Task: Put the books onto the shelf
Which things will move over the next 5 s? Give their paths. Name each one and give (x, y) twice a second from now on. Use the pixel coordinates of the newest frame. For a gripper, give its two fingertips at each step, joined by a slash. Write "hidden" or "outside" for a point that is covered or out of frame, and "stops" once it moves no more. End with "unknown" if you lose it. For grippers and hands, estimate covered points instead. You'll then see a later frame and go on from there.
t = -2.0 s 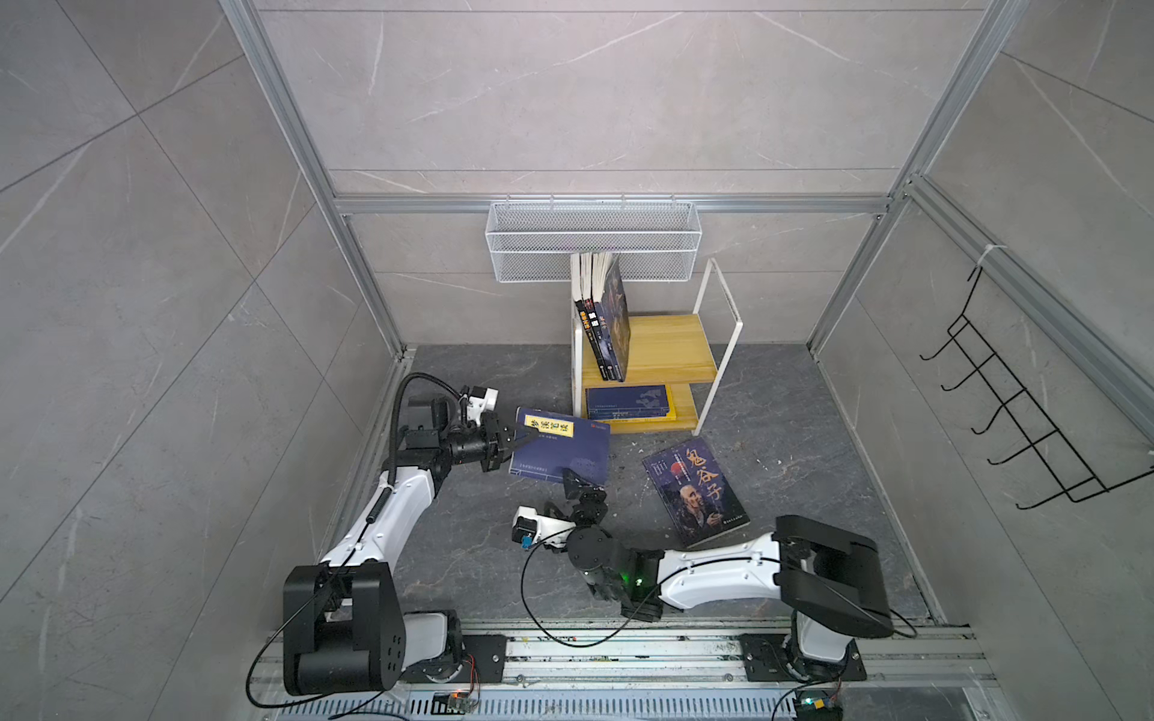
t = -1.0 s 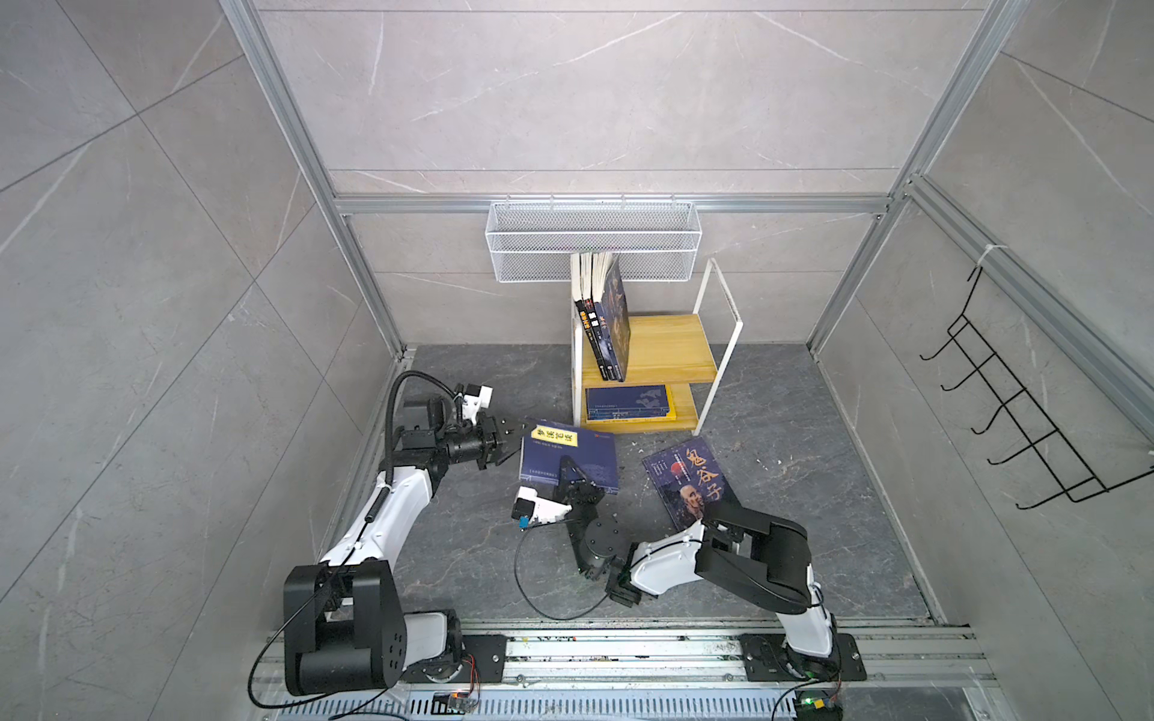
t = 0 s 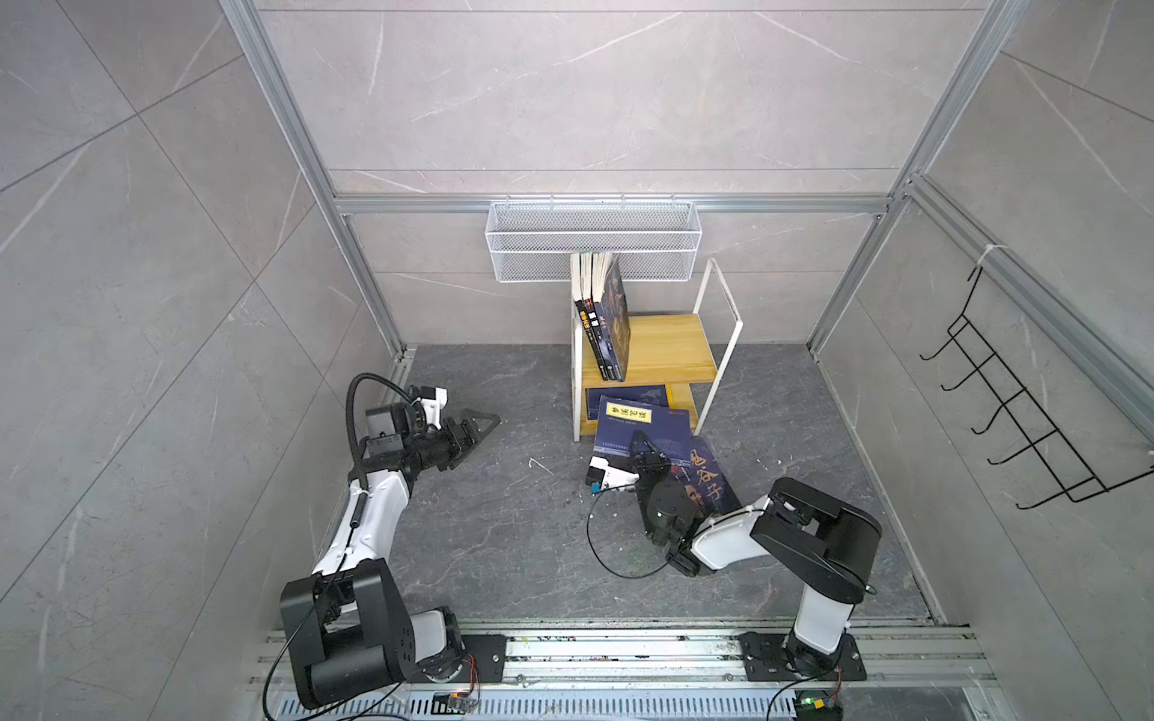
blue book with yellow label: (642, 434) (635, 425) (627, 415) (627, 413) (629, 409) (629, 402) (627, 404) (627, 399) stops
robot's right gripper: (637, 435)/(637, 433) (627, 409)/(628, 407) (619, 407)/(619, 404) (625, 425)/(623, 416) (628, 410)/(627, 407) (628, 403)/(628, 399) (633, 431)/(628, 408) (635, 419)/(631, 396) stops

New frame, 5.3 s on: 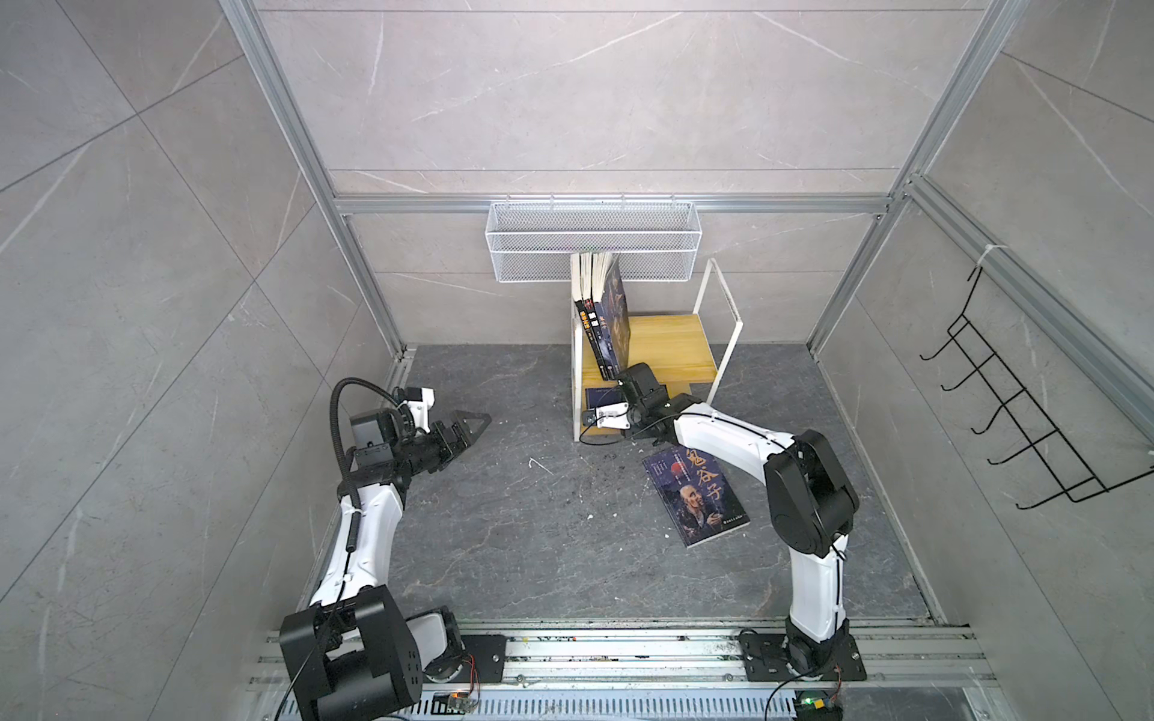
purple book with portrait: (694, 490) (694, 490) (694, 490) (694, 490) (688, 492) (670, 495) (652, 499) (618, 509) (593, 511) (584, 497) (583, 492)
robot's left gripper: (467, 438)/(489, 418) (466, 438)/(488, 418) (466, 437)/(488, 418) (478, 439)/(499, 421) (512, 453)/(534, 438) (525, 468)/(547, 451) (532, 470)/(556, 455) (548, 492)/(568, 476) (556, 492)/(572, 478) (572, 490)/(585, 478) (576, 488)/(580, 484)
robot's right gripper: (628, 420)/(627, 400) (626, 414)/(625, 401) (625, 412)/(624, 400) (642, 429)/(658, 405) (694, 465)/(724, 461) (707, 475)/(729, 483) (691, 479)/(707, 487) (633, 496)/(648, 502) (615, 512)/(626, 517) (601, 503)/(607, 506) (617, 510)/(629, 513)

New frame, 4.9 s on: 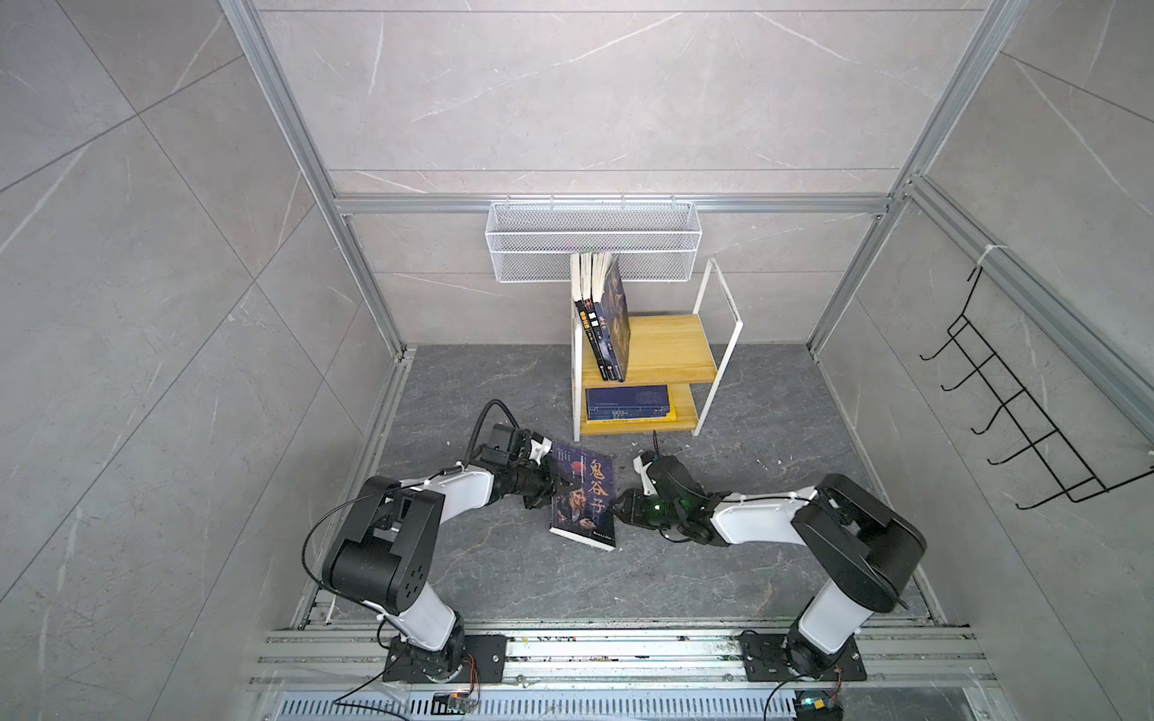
purple book with portrait: (584, 496) (577, 470) (573, 460) (580, 471) (593, 496) (581, 503) (571, 499) (564, 472) (552, 435) (550, 424) (550, 423)
robot's left gripper: (576, 489)/(580, 486) (571, 466)/(573, 463) (567, 450)/(568, 448) (556, 449)/(560, 445) (526, 431)/(536, 448) (540, 464)/(545, 495) (545, 481)/(546, 485) (535, 454)/(537, 456) (519, 425)/(521, 422) (515, 417)/(516, 413) (514, 416)/(515, 412)
robot's right gripper: (611, 508)/(622, 511) (628, 497)/(647, 499) (594, 460)/(612, 463) (584, 460)/(587, 459) (607, 494)/(610, 489) (589, 501)/(590, 495) (586, 500)/(588, 488) (597, 482)/(625, 434) (626, 441)/(670, 407) (557, 483)/(578, 449) (549, 441)/(558, 426)

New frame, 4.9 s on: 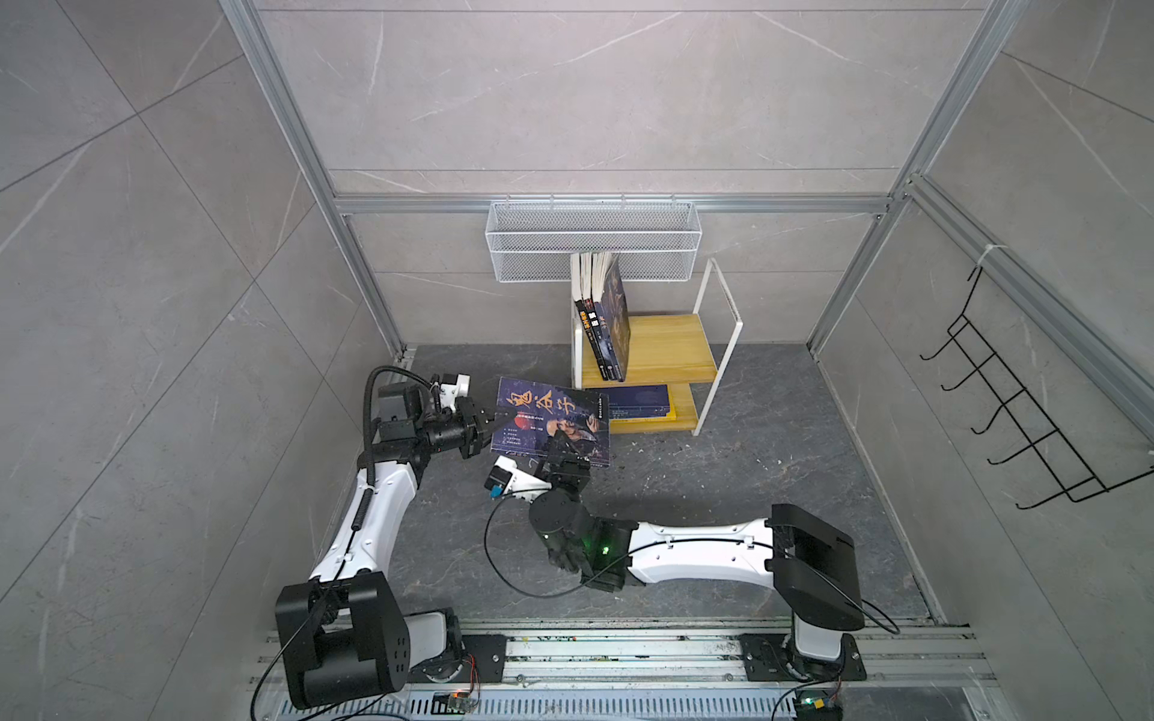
purple book with portrait: (550, 424) (548, 422) (600, 372) (653, 322) (667, 304) (657, 304) (649, 309) (634, 316) (627, 317) stops
robot's left gripper: (514, 417)/(515, 413) (507, 417)/(510, 405) (471, 415)/(499, 403) (448, 439)/(476, 416) (432, 434)/(467, 416) (426, 437)/(462, 418) stops
robot's right gripper: (546, 455)/(559, 432) (549, 439)/(551, 435) (610, 418)/(616, 413) (664, 353)/(672, 350) (688, 306)/(696, 305) (658, 316)/(664, 316) (649, 322)/(655, 322) (639, 331)/(645, 331) (626, 345)/(639, 343) (624, 361)/(636, 358) (612, 362)/(635, 353)

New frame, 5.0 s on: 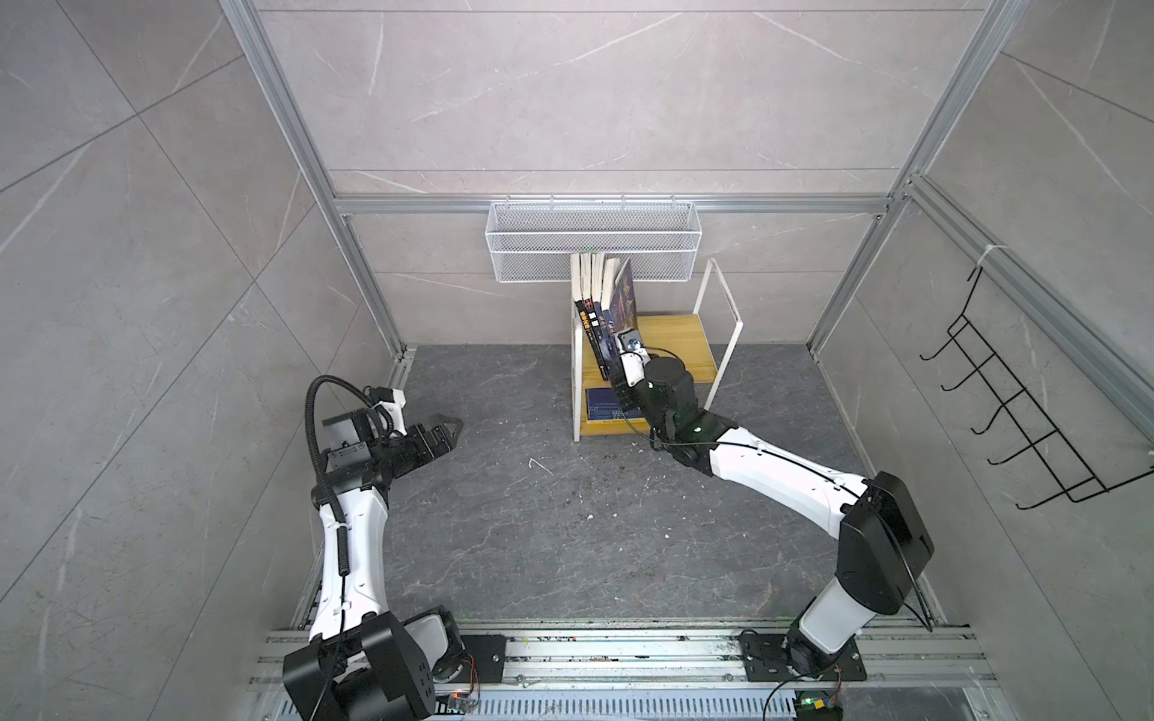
robot's left gripper: (426, 442)/(460, 423) (425, 443)/(459, 424) (453, 371)/(494, 389) (590, 384)/(591, 400) (628, 389)/(627, 392) (622, 372)/(622, 375) (621, 371)/(621, 373) (616, 365)/(617, 367) (620, 376)/(620, 379) (624, 363)/(624, 365) (621, 361)/(622, 364)
robot's right gripper: (610, 364)/(634, 354) (627, 403)/(649, 388) (657, 352)/(660, 352) (654, 346)/(655, 346) (645, 343)/(646, 343) (639, 338)/(641, 338) (637, 335)/(638, 335) (636, 333)/(637, 333) stops

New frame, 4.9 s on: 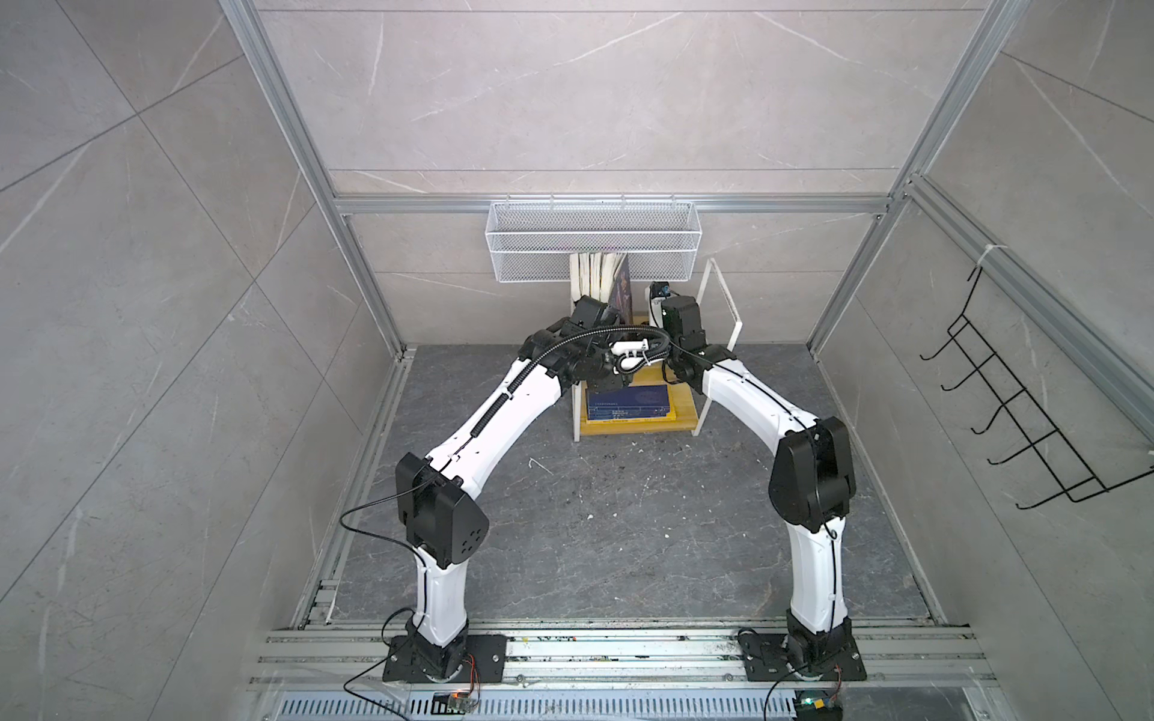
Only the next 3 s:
robot's left gripper: (621, 362)/(621, 365) (623, 359)/(624, 361) (544, 311)/(571, 341) (423, 384)/(471, 387) (431, 459)/(476, 455) (448, 463)/(488, 462) (442, 458)/(484, 455)
robot's right gripper: (636, 329)/(638, 329) (647, 307)/(652, 306) (737, 263)/(801, 255) (781, 369)/(845, 367) (745, 454)/(794, 456) (734, 445)/(780, 450) (733, 440)/(777, 443)

